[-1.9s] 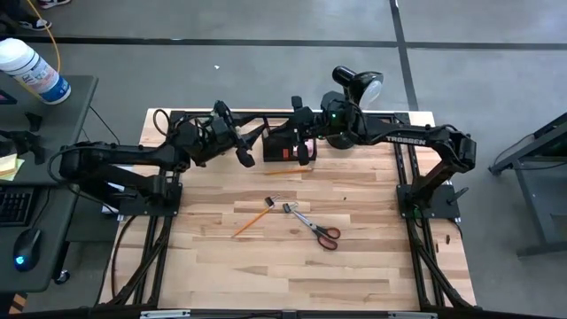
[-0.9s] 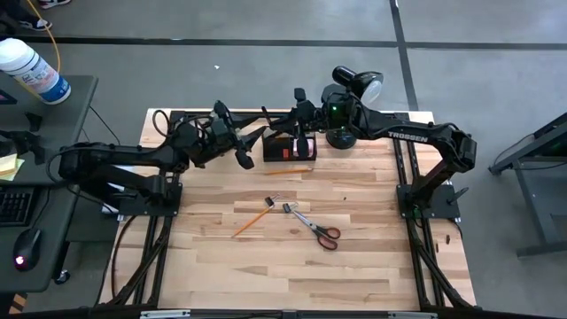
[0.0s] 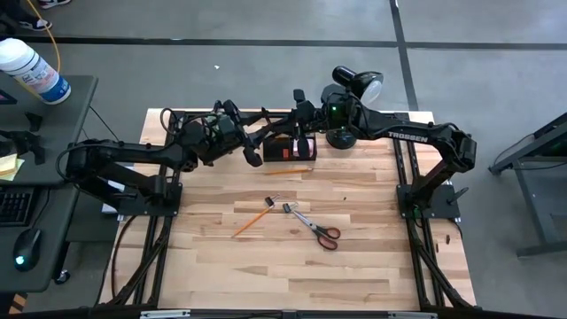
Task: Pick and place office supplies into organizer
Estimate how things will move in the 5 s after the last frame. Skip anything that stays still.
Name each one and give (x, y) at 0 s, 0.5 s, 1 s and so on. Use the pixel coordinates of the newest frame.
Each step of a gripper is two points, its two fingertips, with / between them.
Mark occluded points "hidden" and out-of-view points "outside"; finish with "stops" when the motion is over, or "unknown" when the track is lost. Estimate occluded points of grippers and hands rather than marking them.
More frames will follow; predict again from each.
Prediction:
black pen: (268, 119) (268, 121) (268, 117) (267, 113) (274, 117) (278, 120) (278, 124) (277, 128) stops
robot's left gripper: (269, 112)/(275, 123) (272, 117)/(273, 119) (273, 119)/(273, 119) (270, 109)/(270, 110) (272, 106)/(272, 107) (284, 125)/(285, 126) (281, 125)/(282, 128) (281, 126)/(282, 128) (281, 126)/(282, 128) (281, 123)/(284, 133) (279, 120)/(285, 135)
robot's right gripper: (270, 128)/(270, 127) (271, 130)/(271, 129) (271, 131)/(271, 128) (273, 132)/(274, 122) (287, 136)/(289, 127) stops

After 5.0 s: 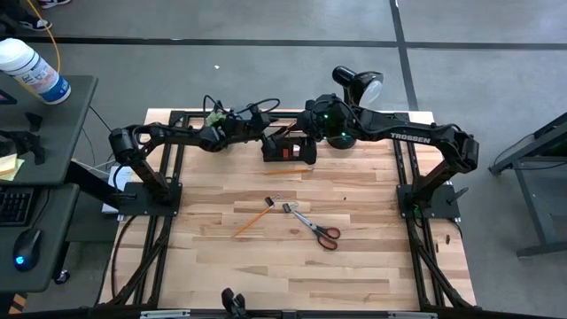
red and black scissors: (320, 231) (320, 231) (320, 231) (320, 231) (320, 231) (320, 231) (320, 231) (320, 231) (319, 231) (317, 230) (313, 221)
robot's left gripper: (279, 120)/(285, 135) (285, 128)/(288, 140) (277, 169)/(278, 181) (266, 197)/(268, 208) (253, 218)/(254, 230) (246, 228)/(247, 240) (246, 222)/(248, 234) stops
robot's right gripper: (286, 141)/(287, 131) (289, 149)/(290, 139) (291, 168)/(291, 158) (292, 185)/(293, 175) (305, 203)/(308, 194) (327, 232)/(330, 222) (331, 243)/(333, 234) (331, 245)/(333, 237) (327, 245)/(329, 237) stops

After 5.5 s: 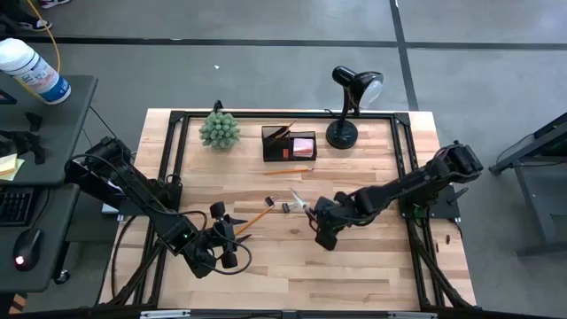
red and black scissors: (309, 212) (301, 208) (292, 204) (285, 200) (285, 200) (285, 200) (285, 200) (284, 201) (284, 196) (282, 167) (280, 139)
robot's left gripper: (248, 223)/(251, 235) (249, 220)/(251, 232) (245, 198)/(247, 206) (270, 195)/(266, 201) (282, 204)/(277, 209) (289, 192)/(283, 196) (292, 190)/(286, 194) (289, 192)/(289, 192) (288, 187)/(288, 187) (289, 169)/(289, 169) (295, 137)/(295, 137)
robot's right gripper: (321, 229)/(323, 225) (298, 211)/(300, 208) (292, 213)/(293, 211) (293, 216)/(294, 213) (293, 216)/(294, 213) (294, 217)/(294, 215) (293, 217)/(294, 215) (293, 217)/(294, 215) (293, 215)/(294, 211) (299, 194)/(300, 188) (308, 169)/(310, 161)

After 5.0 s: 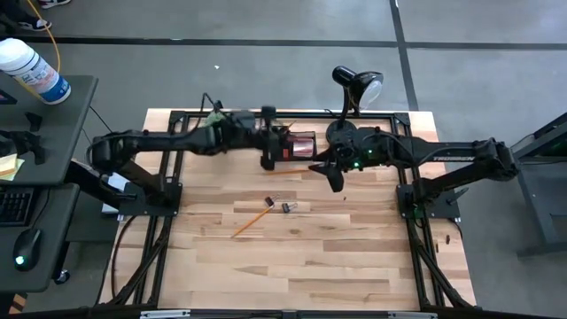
red and black scissors: (280, 139) (284, 124) (287, 109) (283, 109) (278, 114) (279, 127) (280, 129) (281, 128) stops
robot's left gripper: (295, 137)/(295, 137) (295, 101)/(295, 101) (301, 108)/(301, 108) (283, 114)/(283, 114) (285, 119)/(285, 119) (288, 125)/(288, 126) (287, 123)/(288, 127) (289, 118)/(290, 122) (289, 109)/(290, 113) (295, 91)/(296, 95) (298, 118)/(297, 123)
robot's right gripper: (308, 169)/(310, 161) (312, 151)/(315, 143) (314, 146)/(317, 138) (312, 139)/(315, 132) (312, 136)/(315, 129) (312, 136)/(315, 129) (312, 137)/(315, 130) (311, 139)/(314, 132) (312, 140)/(315, 133) (312, 141)/(314, 133) (318, 152)/(320, 144)

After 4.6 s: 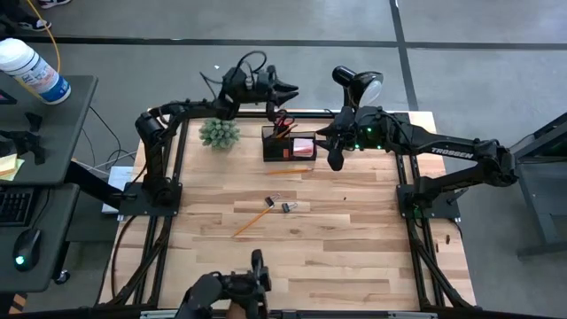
robot's left gripper: (299, 91)/(299, 95) (290, 129)/(289, 134) (270, 176)/(269, 179) (256, 192)/(256, 195) (248, 207)/(248, 210) stops
robot's right gripper: (312, 141)/(314, 133) (319, 154)/(320, 146) (316, 161)/(316, 153) (303, 182)/(302, 173) (290, 200)/(289, 192) (291, 208)/(289, 201) stops

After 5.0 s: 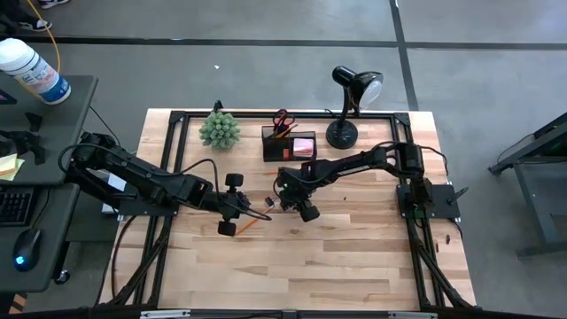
robot's right gripper: (293, 210)/(290, 204) (292, 209)/(291, 207) (289, 211)/(287, 208) (286, 213)/(284, 209) (285, 215)/(283, 211) (284, 215)/(282, 211) (281, 210)/(279, 207) (284, 208)/(282, 205) (283, 212)/(281, 209) (287, 217)/(287, 217) (287, 216)/(287, 216)

